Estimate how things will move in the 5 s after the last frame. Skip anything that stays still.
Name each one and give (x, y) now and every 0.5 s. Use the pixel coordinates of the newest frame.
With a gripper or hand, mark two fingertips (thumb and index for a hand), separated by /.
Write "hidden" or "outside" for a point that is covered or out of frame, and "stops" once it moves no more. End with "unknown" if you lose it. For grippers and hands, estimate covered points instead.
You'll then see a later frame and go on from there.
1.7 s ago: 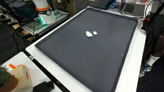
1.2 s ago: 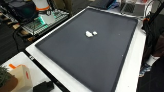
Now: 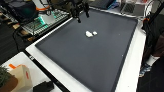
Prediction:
gripper: (81, 23)/(88, 18) (80, 25)/(88, 20) (81, 24)/(89, 19) (81, 23)/(89, 18) (81, 23)/(89, 18) (82, 23)/(89, 18) (85, 23)/(92, 18) (88, 26)/(94, 21) (89, 28)/(95, 23) (90, 28)/(96, 23) (91, 27)/(98, 22)

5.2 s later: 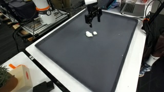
gripper: (91, 27)/(99, 22) (90, 26)/(97, 22) (89, 25)/(97, 20) (90, 25)/(98, 20) (91, 30)/(101, 24) (91, 30)/(101, 24) (93, 29)/(103, 23) (95, 32)/(105, 26) (95, 33)/(105, 27) (95, 33)/(103, 28) (94, 33)/(103, 28)

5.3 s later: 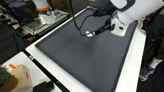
human hand (standing person) on the left: outside outside outside outside outside outside outside (89, 7)/(87, 13) (88, 5)/(86, 13) (79, 4)/(79, 9) (73, 3)/(75, 5)
gripper: (95, 34)/(103, 30) (95, 28)/(104, 23) (94, 22)/(103, 17) (91, 16)/(100, 11) (90, 15)/(99, 11) (86, 15)/(94, 11) (81, 12)/(89, 7) (82, 9)/(91, 4) (85, 7)/(90, 4) (87, 6)/(88, 6) (88, 6)/(88, 5)

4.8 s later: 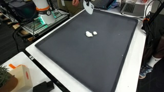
white plastic dough scraper: (88, 7) (89, 7) (90, 9) (88, 12) (86, 15) (84, 19) (86, 23) (87, 27) (87, 29) (86, 28) (85, 28)
gripper: (88, 6)/(88, 5) (88, 5)/(88, 5) (90, 7)/(90, 7) (89, 11)/(89, 11) (83, 14)/(84, 14) (85, 18)/(86, 18) (87, 24)/(88, 24) (88, 27)/(88, 27) (88, 28)/(88, 28) (84, 29)/(85, 29) (85, 29)/(85, 29)

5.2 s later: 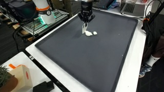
large white dough lump: (88, 33) (87, 31) (86, 29) (85, 27) (85, 26) (85, 27) (84, 26) (85, 26) stops
white plastic dough scraper: (85, 28) (84, 26) (83, 24) (82, 22) (83, 21) (84, 22) (83, 25) (84, 25) (84, 19) (85, 20) (85, 21)
human hand (seated person) on the left: outside outside outside outside (139, 9)/(135, 8) (141, 11)/(138, 9) (138, 9)/(134, 9) (137, 8)/(130, 7) (136, 8)/(130, 7) (137, 8)/(133, 7) (139, 11)/(131, 9)
human hand (seated person) on the right: outside outside outside outside outside outside (151, 51)/(149, 53) (151, 57)/(147, 60) (151, 58)/(148, 60) (152, 58)/(147, 62) (152, 58)/(147, 63)
gripper: (85, 26)/(86, 26) (85, 21)/(86, 22) (83, 25)/(84, 25) (82, 20)/(83, 20) (82, 19)/(83, 19) (83, 20)/(84, 20) (83, 24)/(83, 24) (83, 23)/(84, 23) (84, 18)/(84, 18) (84, 19)/(85, 19) (85, 19)/(85, 19)

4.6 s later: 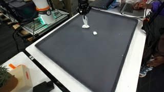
white plastic dough scraper: (85, 21) (85, 21) (85, 21) (85, 23) (84, 25) (84, 26) (84, 25) (83, 22) (80, 9) (76, 2) (74, 0)
human hand (seated person) on the left: (138, 8)/(133, 7) (139, 11)/(131, 10) (140, 12)/(130, 11) (138, 12)/(129, 8) (137, 11)/(129, 7) (138, 12)/(129, 9) (140, 13)/(130, 11) (139, 12)/(128, 10) (137, 10)/(128, 7) (137, 10)/(129, 7) (140, 11)/(131, 9)
gripper: (85, 19)/(85, 19) (85, 19)/(85, 19) (85, 19)/(85, 19) (85, 22)/(85, 22) (83, 23)/(84, 23) (83, 24)/(84, 24) (84, 23)/(84, 23) (83, 20)/(83, 20) (80, 8)/(80, 8) outside outside

